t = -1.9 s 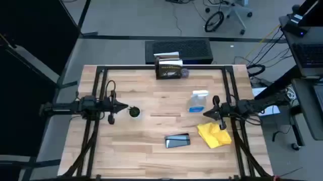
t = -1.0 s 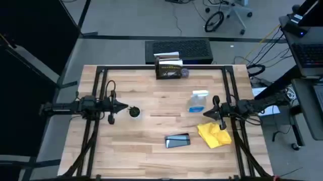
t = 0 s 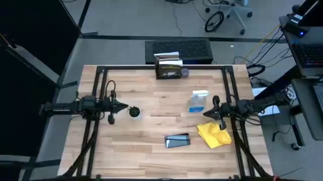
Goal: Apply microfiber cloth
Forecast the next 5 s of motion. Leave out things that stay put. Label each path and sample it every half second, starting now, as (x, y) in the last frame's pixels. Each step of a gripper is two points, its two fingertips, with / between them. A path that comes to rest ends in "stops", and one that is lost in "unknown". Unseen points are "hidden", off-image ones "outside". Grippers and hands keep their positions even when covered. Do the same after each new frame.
left gripper: (128, 105)/(128, 106) (128, 105)/(128, 106) (128, 105)/(128, 106) (128, 105)/(128, 106) (128, 105)/(128, 106) (128, 104)/(128, 105) (134, 108)/(134, 109) (146, 120)/(146, 122) (156, 135)/(156, 136) (162, 139)/(161, 140) (166, 142)/(165, 143)
right gripper: (203, 114)/(203, 115) (203, 114)/(203, 115) (203, 114)/(203, 115) (203, 112)/(203, 113) (205, 110)/(205, 111) (196, 126)/(196, 127) (191, 134)/(192, 136) (188, 138)/(189, 141) (185, 139)/(182, 144) stops

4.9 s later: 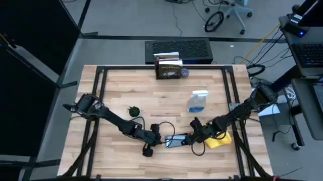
smartphone with pink case: (178, 140) (177, 141) (175, 141) (175, 140) (176, 140) (178, 139) (179, 133) (183, 114) (181, 101) (179, 99) (175, 99)
left gripper: (166, 142)/(165, 143) (168, 140)/(167, 141) (167, 140)/(166, 141) (166, 141)/(165, 142) (168, 141)/(167, 142) (167, 139)/(167, 140) (165, 134)/(165, 135) (167, 116)/(167, 121) (167, 99)/(168, 108) (167, 92)/(167, 102) (169, 91)/(169, 102)
right gripper: (184, 138)/(181, 144) (183, 138)/(180, 144) (182, 138)/(180, 144) (182, 138)/(180, 144) (181, 138)/(180, 143) (181, 138)/(181, 141) (186, 133)/(186, 136) (188, 114)/(186, 116) (182, 101)/(181, 103) (179, 99)/(178, 102) (175, 99)/(174, 102)

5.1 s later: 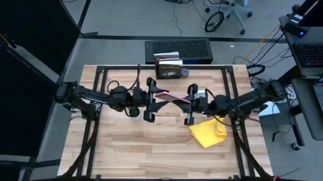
smartphone with pink case: (173, 99) (172, 99) (172, 94) (170, 97) (168, 96) (168, 96) (167, 94) (166, 93) (165, 92) stops
clear spray bottle: (197, 102) (196, 102) (196, 102) (196, 102) (196, 102) (195, 102) (192, 104) (189, 105) (186, 106) stops
left gripper: (169, 91)/(169, 102) (169, 96)/(169, 100) (171, 90)/(171, 93) (173, 94)/(173, 97) (172, 94)/(172, 96) (172, 94)/(172, 96) (172, 92)/(171, 95) (171, 90)/(171, 93) (171, 88)/(171, 91) stops
right gripper: (174, 99)/(173, 102) (173, 99)/(172, 102) (178, 92)/(175, 100) (183, 94)/(182, 100) (179, 97)/(179, 99) (181, 98)/(180, 101) (185, 101)/(184, 106) (190, 106)/(189, 111) (194, 111)/(193, 117) (197, 105)/(198, 115) (191, 98)/(192, 108)

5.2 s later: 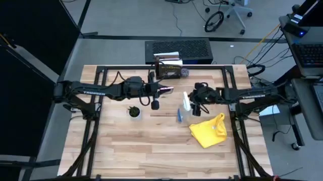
smartphone with pink case: (165, 91) (165, 91) (165, 91) (165, 91) (165, 91) (166, 90) (171, 88) (177, 86) (179, 86) (181, 88) (183, 88)
clear spray bottle: (184, 109) (183, 116) stops
left gripper: (171, 87)/(171, 90) (171, 87)/(171, 90) (171, 87)/(171, 90) (171, 87)/(171, 90) (171, 87)/(171, 90) (172, 86)/(172, 88) (176, 83)/(177, 86) (183, 82)/(183, 84) (186, 82)/(186, 85) (187, 83)/(188, 85) (189, 83)/(190, 86)
right gripper: (188, 95)/(190, 105) (190, 103)/(190, 111) (193, 101)/(193, 110) (196, 99)/(196, 110) (197, 100)/(196, 113) (192, 102)/(192, 117) (188, 103)/(189, 118) (186, 103)/(187, 119) stops

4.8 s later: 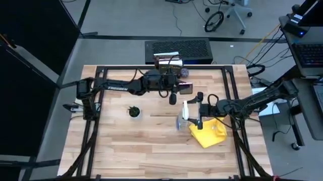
smartphone with pink case: (183, 88) (183, 88) (182, 86) (178, 84) (170, 87) (162, 109) (160, 119) (161, 119) (161, 119) (168, 122) (175, 130)
clear spray bottle: (183, 117) (183, 117) (183, 116) (184, 115) (184, 115) (184, 115) (184, 115) (179, 104) (178, 99) stops
left gripper: (189, 83)/(190, 86) (189, 83)/(190, 86) (188, 81)/(188, 84) (185, 79)/(185, 82) (177, 82)/(177, 85) (168, 104)/(167, 107) (167, 115)/(166, 118) (168, 115)/(167, 118) (168, 116)/(167, 118) (172, 117)/(172, 120) (177, 122)/(177, 125)
right gripper: (185, 103)/(186, 119) (185, 104)/(186, 117) (186, 104)/(186, 116) (189, 101)/(189, 115) (198, 99)/(196, 113) (202, 109)/(199, 121) (192, 129)/(191, 138) (192, 104)/(186, 112) (187, 109)/(183, 120) (194, 117)/(193, 129) (201, 126)/(203, 137)

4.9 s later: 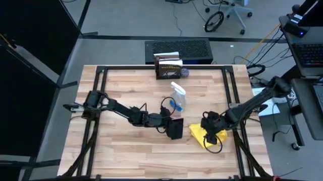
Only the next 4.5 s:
smartphone with pink case: (176, 129) (174, 133) (174, 139) (174, 142) (174, 142) (175, 142) (174, 137) (174, 133) stops
yellow microfiber cloth: (208, 132) (207, 131) (206, 131) (205, 130) (205, 129) (204, 129) (196, 131) (187, 133) (182, 134) (182, 137)
left gripper: (177, 121)/(177, 124) (175, 124)/(175, 127) (173, 125)/(172, 131) (173, 128)/(170, 134) (175, 130)/(169, 136) (177, 131)/(171, 136) (176, 127)/(173, 131) (175, 124)/(174, 127) stops
right gripper: (202, 126)/(204, 137) (199, 127)/(202, 138) (197, 129)/(200, 136) (197, 131)/(199, 134) (197, 131)/(198, 134) (197, 131)/(198, 133) (190, 132)/(190, 134) (179, 131)/(179, 133) (174, 130)/(174, 132) (174, 136)/(174, 138)

